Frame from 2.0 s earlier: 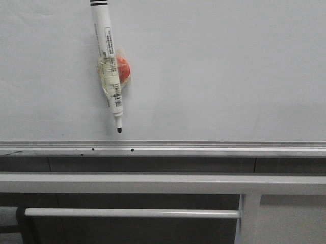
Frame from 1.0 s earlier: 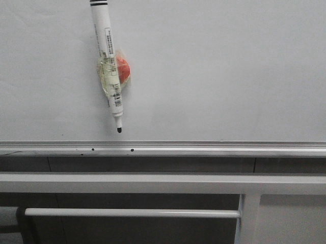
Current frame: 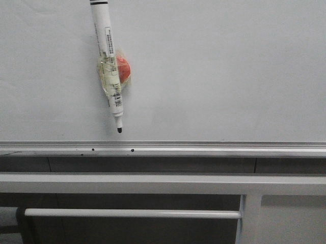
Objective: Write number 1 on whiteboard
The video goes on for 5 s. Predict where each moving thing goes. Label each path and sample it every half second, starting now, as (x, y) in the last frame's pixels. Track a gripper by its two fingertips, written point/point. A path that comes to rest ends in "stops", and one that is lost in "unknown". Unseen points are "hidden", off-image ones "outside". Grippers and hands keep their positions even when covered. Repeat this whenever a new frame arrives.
left gripper: outside outside outside outside outside outside outside (97, 139)/(64, 175) (123, 122)/(119, 145) (128, 107)/(140, 123) (129, 103)/(147, 119)

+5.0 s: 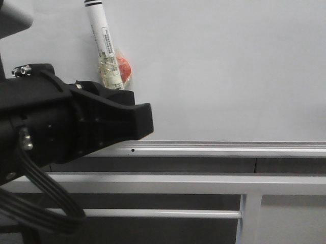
white marker with taped red magnet: (110, 63) (171, 81) (230, 90) (247, 77) (248, 73) (248, 72) (248, 70) (251, 47) (310, 10) (319, 6) (300, 25)
left gripper: (129, 103)/(147, 119) (162, 115)/(176, 125) (199, 113)/(208, 127) (213, 91)/(221, 108) (213, 87)/(222, 104) (206, 76)/(221, 104) (200, 65)/(221, 103) (167, 42)/(190, 84) (79, 26)/(52, 56) (21, 19)/(5, 49) (3, 13)/(0, 43)
right gripper: outside outside outside (311, 70)/(323, 45) (262, 80)/(278, 55) (263, 69)/(277, 50) (265, 58)/(276, 45) (262, 30)/(271, 22) outside outside outside

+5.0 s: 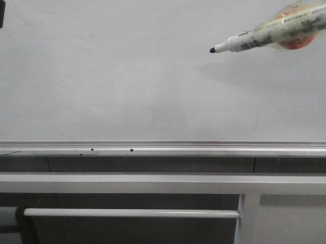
white marker with taped red magnet: (300, 25) (298, 25) (315, 22) (314, 34) (291, 78) (288, 88) (274, 122) (236, 78) (212, 51) (200, 40) (192, 38)
left gripper: (3, 13)/(0, 43) (2, 12)/(0, 43) (2, 12)/(0, 43) (2, 12)/(0, 43) (3, 13)/(0, 47) (26, 20)/(0, 78) (102, 38)/(28, 132) (104, 44)/(146, 118) (126, 36)/(168, 104) (133, 33)/(174, 103) (128, 32)/(169, 100)
right gripper: outside outside outside outside (322, 55)/(325, 50) (323, 62)/(325, 56) (307, 90)/(314, 79) (257, 39)/(268, 33) (243, 7)/(256, 2) outside outside

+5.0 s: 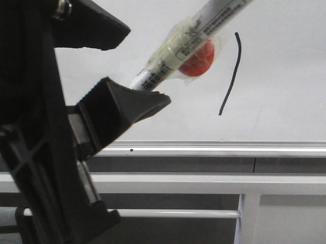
white marker with taped red magnet: (192, 38) (183, 26) (159, 19) (118, 24) (103, 51) (87, 79) (87, 75) (97, 81) (95, 77) stops
left gripper: (128, 32)/(169, 100) (139, 50)/(157, 80) (126, 52)/(142, 72) (105, 64)/(122, 82) (103, 100)/(123, 128) (101, 136)/(125, 173) (102, 125)/(125, 148) (111, 126)/(132, 144) (109, 121)/(133, 133) stops

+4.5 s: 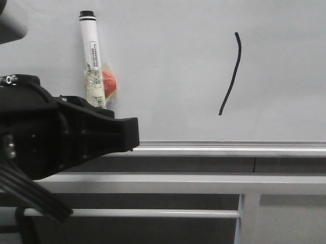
left gripper: (110, 121)/(133, 133) (110, 120)/(131, 133) (110, 118)/(129, 134) (83, 111)/(96, 130) (8, 91)/(5, 113) outside outside outside outside outside outside

